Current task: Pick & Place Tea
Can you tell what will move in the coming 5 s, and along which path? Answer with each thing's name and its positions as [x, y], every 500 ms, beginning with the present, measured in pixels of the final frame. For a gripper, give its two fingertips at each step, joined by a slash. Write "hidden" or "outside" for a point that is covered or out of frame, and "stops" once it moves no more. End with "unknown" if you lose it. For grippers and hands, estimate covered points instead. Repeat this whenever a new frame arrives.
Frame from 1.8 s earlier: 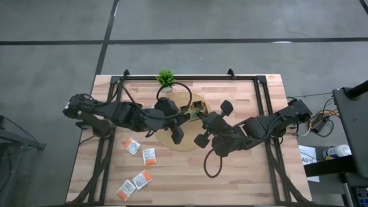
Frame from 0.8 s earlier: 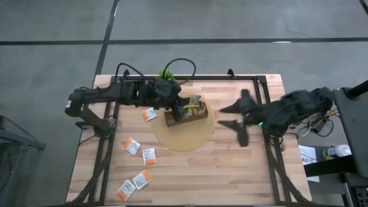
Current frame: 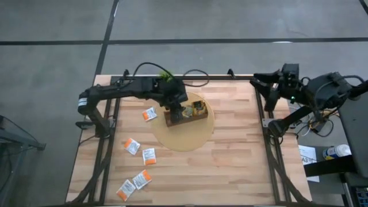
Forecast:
robot's right gripper: [249, 81]/[253, 76] [238, 87]/[243, 82] stops

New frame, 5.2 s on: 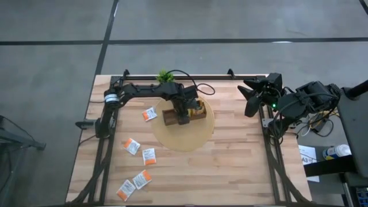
robot's left gripper: [185, 116]/[185, 116] [185, 115]/[185, 115] [185, 115]/[185, 115] [187, 113]/[187, 113] [185, 111]/[186, 112] [183, 109]/[183, 110] [175, 117]/[175, 118] [157, 121]/[157, 123] [146, 112]/[149, 120] [144, 102]/[147, 110] [145, 102]/[148, 109]
robot's right gripper: [238, 86]/[243, 81] [238, 86]/[243, 81] [238, 86]/[243, 81] [238, 86]/[243, 81] [238, 86]/[243, 81] [237, 88]/[242, 83] [229, 103]/[233, 97] [222, 109]/[226, 102] [221, 106]/[225, 100] stops

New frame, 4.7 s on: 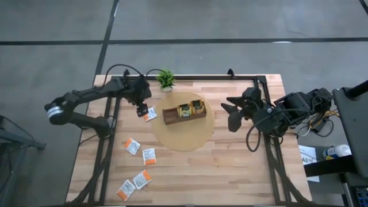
robot's left gripper: [144, 100]/[147, 108] [146, 104]/[149, 111] [148, 107]/[151, 113] [149, 109]/[149, 110] [147, 111]/[147, 111] [145, 112]/[145, 112] [148, 114]/[148, 116] [141, 116]/[143, 123] [145, 112]/[149, 119] [145, 116]/[148, 123] [146, 120]/[146, 120]

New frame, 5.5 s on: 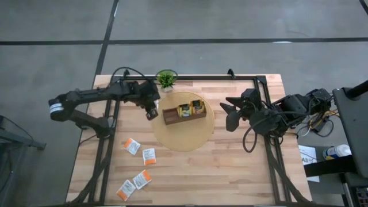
orange and white tea packet: [154, 106] [167, 95] [183, 99] [196, 103] [196, 109] [195, 116] [193, 120] [192, 122] [191, 124] stops
robot's left gripper: [155, 106]/[156, 107] [169, 98]/[169, 98] [186, 99]/[186, 99] [195, 105]/[195, 105] [196, 112]/[196, 112] [193, 120]/[193, 120] [191, 123]/[191, 124] [190, 129]/[189, 129] stops
robot's right gripper: [220, 103]/[226, 98] [217, 97]/[223, 95] [210, 102]/[215, 101] [208, 108]/[213, 107] [208, 117]/[211, 110] [203, 118]/[202, 110] [198, 123]/[196, 114] [197, 128]/[194, 120] [196, 127]/[194, 120] [196, 128]/[193, 122] [195, 125]/[195, 125]

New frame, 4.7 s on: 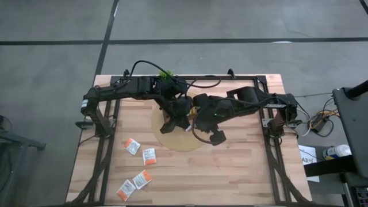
orange and white tea packet: [190, 125] [190, 125] [190, 123] [190, 120] [189, 118] [188, 113] [186, 110] [186, 110] [186, 109] [185, 110] [183, 121]
robot's left gripper: [190, 129]/[189, 130] [190, 129]/[189, 130] [182, 124]/[180, 132] [175, 124]/[171, 132] [175, 102]/[174, 113] [182, 102]/[181, 113] [183, 106]/[183, 117] [183, 108]/[183, 115] [183, 110]/[183, 112] [183, 113]/[182, 114] [180, 126]/[179, 127]
robot's right gripper: [196, 127]/[194, 123] [195, 125]/[195, 125] [196, 124]/[196, 124] [200, 125]/[200, 124] [197, 122]/[197, 122] [194, 113]/[194, 113] [192, 110]/[192, 110] [191, 110]/[191, 110] [192, 110]/[192, 110] [194, 114]/[194, 113] [202, 125]/[201, 116]

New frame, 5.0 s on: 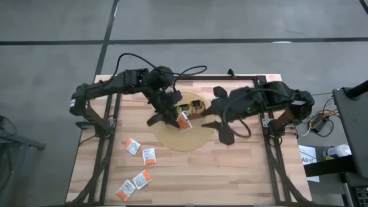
orange and white tea packet: [183, 121] [178, 124] [175, 126] [174, 128] [173, 131] [175, 134] [175, 134] [176, 134] [178, 134] [179, 134] [181, 130]
robot's left gripper: [180, 126]/[179, 127] [172, 131]/[172, 131] [171, 132]/[170, 132] [168, 133]/[168, 133] [169, 136]/[168, 136] [170, 139]/[169, 139] [170, 139]/[169, 139] [172, 139]/[171, 139] [174, 139]/[173, 139] [175, 139]/[170, 139] [164, 137]/[160, 140]
robot's right gripper: [202, 125]/[201, 116] [197, 119]/[196, 107] [193, 125]/[190, 114] [186, 131]/[182, 121] [181, 129]/[177, 120] [183, 131]/[178, 122] [182, 131]/[180, 127] [182, 131]/[180, 128] [181, 132]/[181, 132] [184, 133]/[184, 133] [187, 130]/[187, 130]

